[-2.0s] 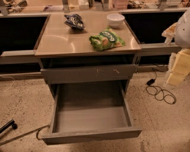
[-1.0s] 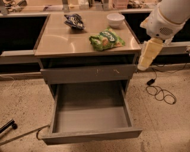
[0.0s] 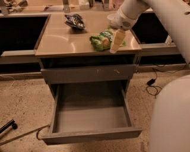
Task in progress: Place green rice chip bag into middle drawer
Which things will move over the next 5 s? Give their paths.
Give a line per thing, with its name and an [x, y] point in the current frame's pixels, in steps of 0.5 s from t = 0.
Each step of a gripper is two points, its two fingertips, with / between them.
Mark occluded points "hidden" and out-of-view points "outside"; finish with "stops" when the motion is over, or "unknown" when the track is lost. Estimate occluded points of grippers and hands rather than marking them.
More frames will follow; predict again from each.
green rice chip bag: [107, 40] [107, 40] [107, 40] [105, 40] [104, 40] [105, 39] [109, 37] [109, 40] [105, 51] [101, 62] [95, 75]
robot gripper: [113, 52]/[111, 23] [106, 52]/[108, 26] [99, 52]/[103, 28] [97, 53]/[100, 31] [96, 53]/[98, 34] [97, 51]/[99, 34] [101, 45]/[102, 34] [100, 48]/[102, 38] [96, 58]/[98, 48] [92, 69]/[94, 59] [88, 81]/[90, 72]

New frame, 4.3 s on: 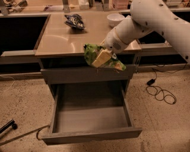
green rice chip bag: [103, 58] [97, 71] [92, 83] [88, 95] [88, 105] [89, 115] [86, 125] [85, 124] [85, 117] [85, 111] [84, 115]
robot gripper: [94, 65]/[96, 54] [90, 77]/[91, 68] [85, 90]/[87, 81] [82, 101]/[84, 93] [82, 110]/[84, 103] [82, 119]/[84, 112] [80, 131]/[81, 124] [79, 129]/[80, 122] [79, 121]/[80, 114] [78, 115]/[80, 109] [77, 119]/[79, 112]

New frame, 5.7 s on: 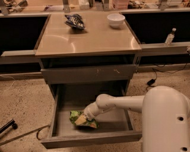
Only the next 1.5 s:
robot gripper: [76, 123]/[77, 117] [76, 123]/[77, 117] [76, 125]/[79, 114] [75, 127]/[80, 112]

